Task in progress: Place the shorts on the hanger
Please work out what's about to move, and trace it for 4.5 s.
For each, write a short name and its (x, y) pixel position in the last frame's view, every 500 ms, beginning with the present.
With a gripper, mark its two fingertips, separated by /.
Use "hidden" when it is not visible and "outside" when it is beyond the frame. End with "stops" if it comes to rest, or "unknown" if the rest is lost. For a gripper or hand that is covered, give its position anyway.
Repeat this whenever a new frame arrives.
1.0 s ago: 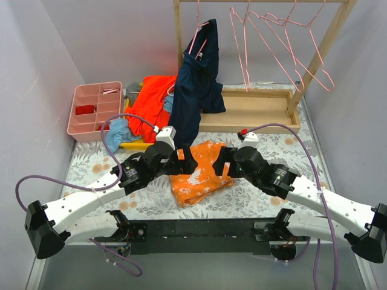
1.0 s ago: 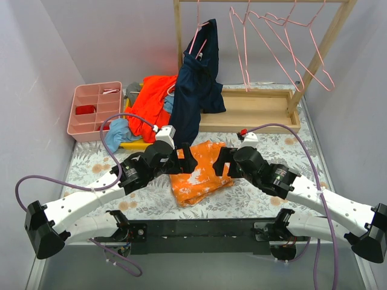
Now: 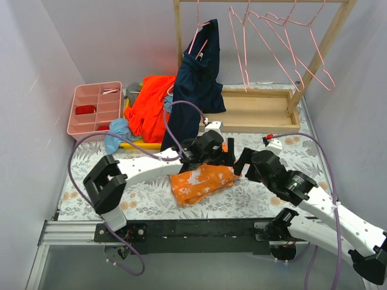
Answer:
orange and white folded shorts: (200, 173) (200, 173) (193, 176) (189, 177) (188, 178) (172, 181) (128, 188) (119, 186) stops
robot's left gripper: (213, 157)/(235, 159) (232, 157)/(252, 159) (194, 176)/(213, 173) (187, 171)/(207, 168) (219, 168)/(240, 170) (196, 178)/(216, 173) (156, 178)/(172, 166) (138, 163)/(154, 149) (137, 109)/(154, 98) (153, 101)/(161, 97)
robot's right gripper: (234, 165)/(254, 170) (241, 168)/(259, 175) (241, 170)/(260, 176) (237, 171)/(256, 177) (245, 167)/(265, 174) (244, 168)/(264, 174) (239, 167)/(259, 173) (240, 168)/(259, 173) (234, 168)/(254, 171) (229, 169)/(249, 170)

